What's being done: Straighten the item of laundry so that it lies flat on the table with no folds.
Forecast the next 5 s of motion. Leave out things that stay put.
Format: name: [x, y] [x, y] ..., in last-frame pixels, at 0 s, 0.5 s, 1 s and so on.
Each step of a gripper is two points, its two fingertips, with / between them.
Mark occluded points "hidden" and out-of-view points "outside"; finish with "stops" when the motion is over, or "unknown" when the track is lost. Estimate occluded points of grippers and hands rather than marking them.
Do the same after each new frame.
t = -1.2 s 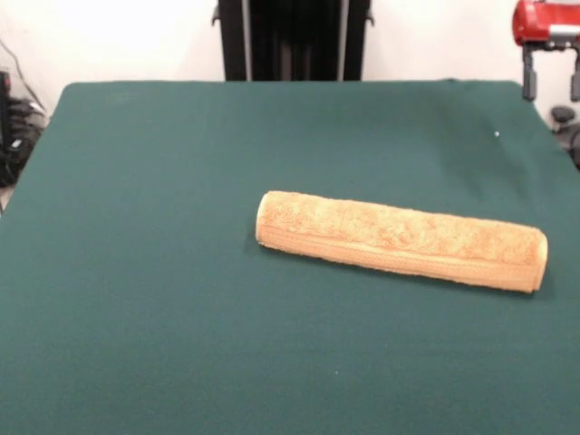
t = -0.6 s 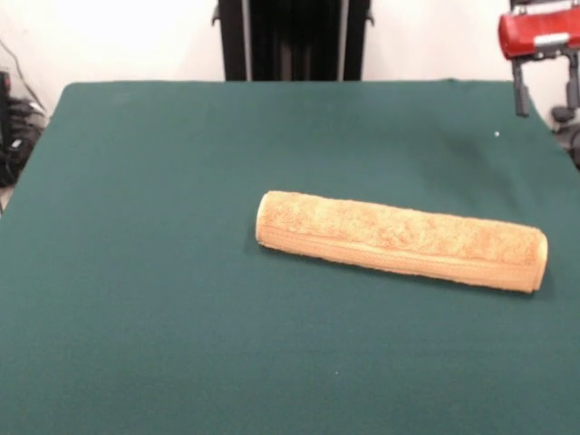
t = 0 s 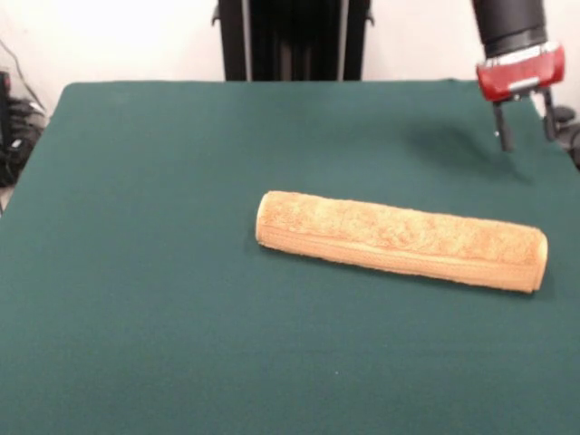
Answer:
gripper: [552, 141]/[519, 149] [539, 157]/[507, 163] [538, 163]/[507, 163] [524, 162]/[493, 161] [503, 142]/[469, 140] [454, 145]/[420, 142] [401, 202]/[370, 200] [405, 206]/[374, 205] [407, 208]/[375, 207] [406, 209]/[374, 208] [404, 212]/[373, 212]

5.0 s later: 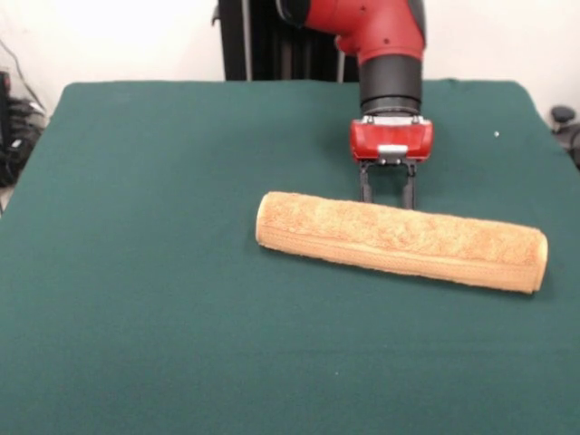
orange towel: [401, 241] [401, 241] [401, 241] [401, 241] [401, 241] [401, 241] [402, 255] [401, 277] [398, 295] stops
gripper: [404, 212]/[373, 211] [404, 212]/[373, 213] [405, 212]/[373, 213] [404, 212]/[373, 215] [404, 217]/[372, 217] [404, 219]/[371, 218] [406, 228]/[373, 224] [435, 220]/[389, 217] [452, 200]/[402, 199] [436, 272]/[393, 271] [442, 297]/[403, 301]

